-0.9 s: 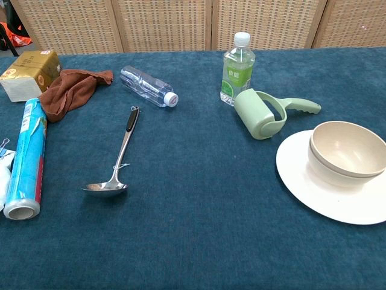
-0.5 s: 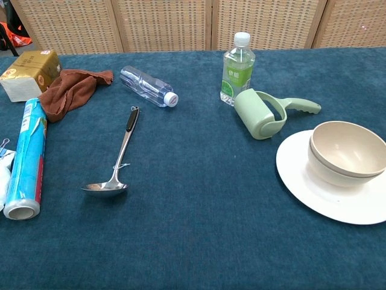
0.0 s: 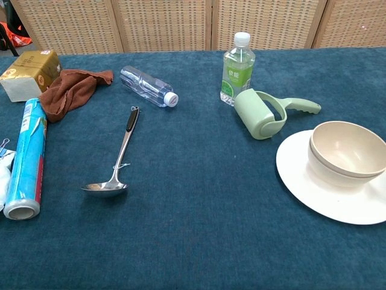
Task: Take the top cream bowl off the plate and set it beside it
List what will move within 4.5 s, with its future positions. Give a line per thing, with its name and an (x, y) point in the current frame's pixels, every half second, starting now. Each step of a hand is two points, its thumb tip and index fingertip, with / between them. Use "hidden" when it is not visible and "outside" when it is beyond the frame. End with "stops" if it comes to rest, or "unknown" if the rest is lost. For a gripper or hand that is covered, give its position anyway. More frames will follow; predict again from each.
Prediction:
cream bowl: (349, 151) (349, 151) (349, 151) (349, 151) (349, 151) (348, 151) (348, 126) (304, 114) (239, 137) (214, 158)
five-fingered robot hand: outside (385, 175)/(383, 161) (385, 175)/(372, 162) (383, 179)/(364, 163) (378, 180)/(364, 164) (376, 176)/(372, 168) (376, 152)/(375, 145) (333, 136)/(331, 128) (266, 156)/(262, 149) (250, 184)/(223, 132)

